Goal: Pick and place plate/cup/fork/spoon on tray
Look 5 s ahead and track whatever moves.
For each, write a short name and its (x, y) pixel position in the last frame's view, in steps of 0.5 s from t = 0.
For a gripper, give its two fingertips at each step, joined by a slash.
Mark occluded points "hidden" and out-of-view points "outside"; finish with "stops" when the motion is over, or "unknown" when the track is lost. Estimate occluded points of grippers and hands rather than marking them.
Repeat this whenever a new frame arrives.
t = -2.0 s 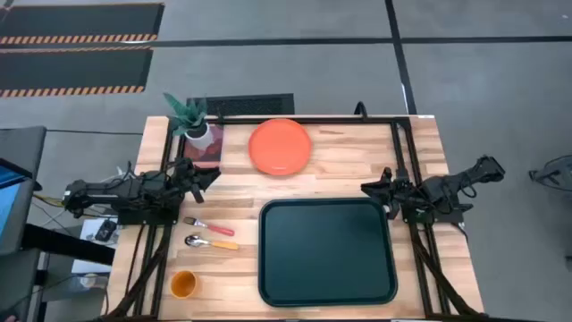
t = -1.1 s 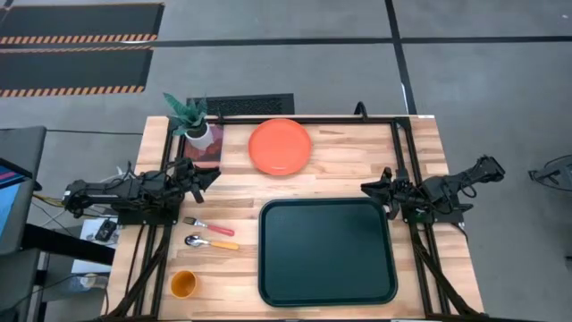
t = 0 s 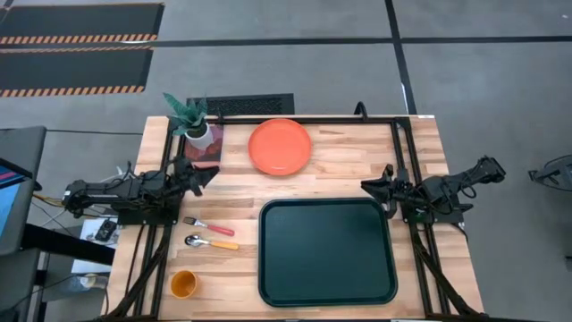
orange-red plate: (280, 147) (280, 147) (280, 147) (280, 147) (280, 147) (280, 147) (281, 147) (288, 148) (304, 152) (318, 188) (337, 229)
robot's left gripper: (218, 167)/(220, 169) (212, 158)/(213, 158) (209, 152)/(205, 153) (239, 172)/(249, 177) (240, 157)/(252, 159) (241, 136)/(253, 138) (249, 145)/(260, 147) (256, 146)/(257, 146) (270, 135)/(270, 135) (288, 176)/(288, 176) (305, 211)/(305, 211)
robot's right gripper: (361, 187)/(361, 183) (362, 185)/(362, 182) (367, 171)/(366, 170) (369, 166)/(370, 163) (344, 158)/(352, 155) (332, 156)/(342, 155) (329, 157)/(338, 156) (328, 157)/(337, 156) (342, 152)/(348, 151) (364, 141)/(369, 140) (365, 144)/(371, 144)

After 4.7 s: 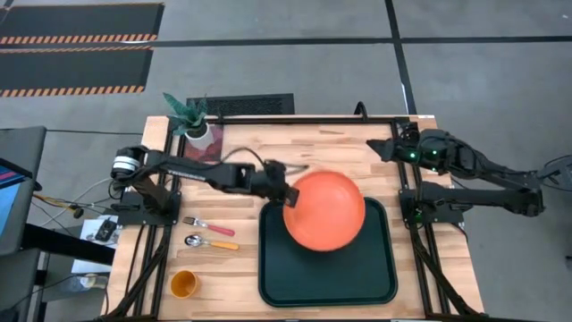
orange-red plate: (324, 210) (345, 242) (357, 255) (358, 260) stops
robot's left gripper: (293, 191)/(293, 191) (319, 221)/(319, 221) (332, 228)/(332, 228) (330, 231)/(330, 231) (327, 236)/(327, 236) (329, 241)/(329, 241) (328, 238)/(331, 241) (326, 232)/(335, 239) (276, 218)/(283, 228) (205, 258)/(210, 270) (183, 263)/(186, 274)
robot's right gripper: (366, 142)/(371, 142) (363, 145)/(369, 145) (362, 156)/(369, 155) (363, 157)/(369, 155) (363, 157)/(369, 155) (363, 156)/(370, 155) (363, 157)/(370, 155) (363, 157)/(370, 155) (363, 160)/(370, 157) stops

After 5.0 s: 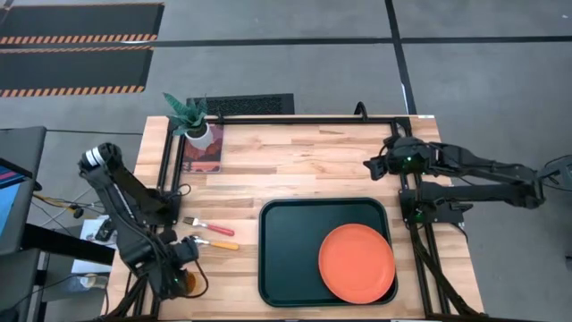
yellow-orange cup: (184, 284) (201, 273) (218, 261) (248, 238) (295, 198) (326, 184) (334, 191) (333, 198) (331, 200) (329, 202) (327, 204)
robot's left gripper: (183, 263)/(186, 274) (187, 269)/(188, 277) (195, 270)/(195, 270) (242, 214)/(242, 214) (293, 180)/(294, 180) (322, 174)/(322, 174) (329, 181)/(329, 181) (329, 190)/(329, 190) (329, 193)/(329, 193) (325, 195)/(325, 195) (322, 197)/(322, 197)
robot's right gripper: (362, 164)/(370, 160) (360, 165)/(368, 162) (358, 171)/(366, 169) (359, 173)/(365, 171) (356, 160)/(362, 158) (360, 145)/(368, 142) (364, 148)/(372, 145) stops

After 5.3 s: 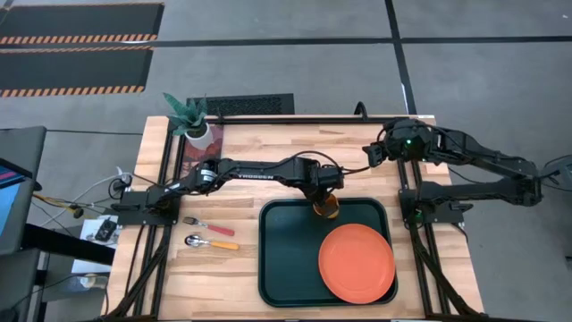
robot's left gripper: (322, 197)/(322, 197) (317, 199)/(317, 199) (318, 201)/(318, 201) (324, 199)/(326, 203) (324, 192)/(332, 204) (328, 193)/(336, 205) (325, 182)/(334, 193) (293, 172)/(303, 185) (261, 192)/(272, 206) (247, 201)/(258, 214) (248, 203)/(258, 216)
robot's right gripper: (362, 148)/(370, 144) (359, 150)/(368, 146) (359, 150)/(368, 146) (359, 150)/(368, 146) (359, 151)/(368, 146) (359, 151)/(368, 147) (359, 151)/(368, 146) (355, 170)/(363, 165) (337, 193)/(344, 185) (336, 197)/(342, 188) (332, 206)/(338, 196)

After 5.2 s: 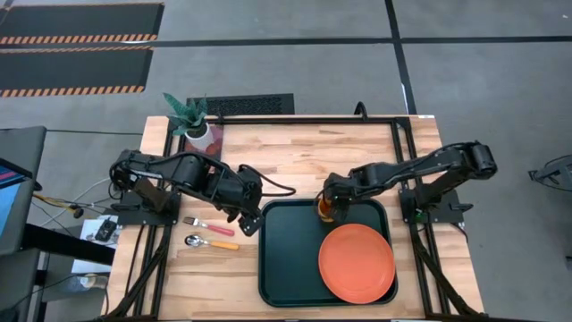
yellow-orange cup: (331, 209) (357, 202) (369, 204) (372, 211) stops
pink-handled fork: (209, 226) (209, 226) (209, 226) (209, 226) (209, 226) (209, 226) (209, 226) (209, 226) (213, 221) (235, 194) (256, 167)
robot's left gripper: (248, 202)/(258, 215) (252, 191)/(261, 205) (258, 181)/(265, 194) (263, 188)/(269, 201) (244, 189)/(252, 199) (223, 213)/(233, 221) (205, 218)/(213, 229) (201, 220)/(208, 231) (203, 224)/(204, 225) (231, 212)/(231, 212) (280, 167)/(280, 167)
robot's right gripper: (334, 206)/(339, 197) (364, 191)/(365, 191) (380, 200)/(380, 199) (380, 203)/(382, 201) (375, 204)/(382, 197) (373, 202)/(381, 195) (369, 203)/(377, 196) (369, 203)/(377, 197) (369, 204)/(377, 198) (362, 199)/(369, 192) (338, 190)/(338, 178)

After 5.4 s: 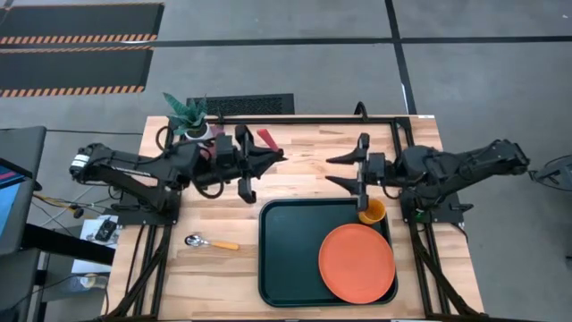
pink-handled fork: (273, 146) (285, 148) (286, 148) (289, 149) (289, 148) (289, 146) (290, 144) (290, 142) (297, 143) (303, 143) (309, 143)
robot's left gripper: (283, 152)/(283, 152) (295, 154)/(295, 154) (296, 157)/(296, 157) (299, 159)/(299, 159) (299, 157)/(299, 157) (299, 155)/(299, 155) (299, 156)/(299, 156) (299, 153)/(299, 153) (299, 153)/(299, 153) (301, 154)/(301, 157) (303, 167)/(302, 171)
robot's right gripper: (326, 177)/(327, 160) (305, 176)/(305, 159) (303, 174)/(303, 157) (295, 173)/(295, 164) (295, 162)/(295, 161) (306, 174)/(306, 157) (299, 177)/(298, 157) (297, 169)/(297, 168) (299, 169)/(299, 168) (301, 154)/(301, 153) (326, 127)/(326, 127)

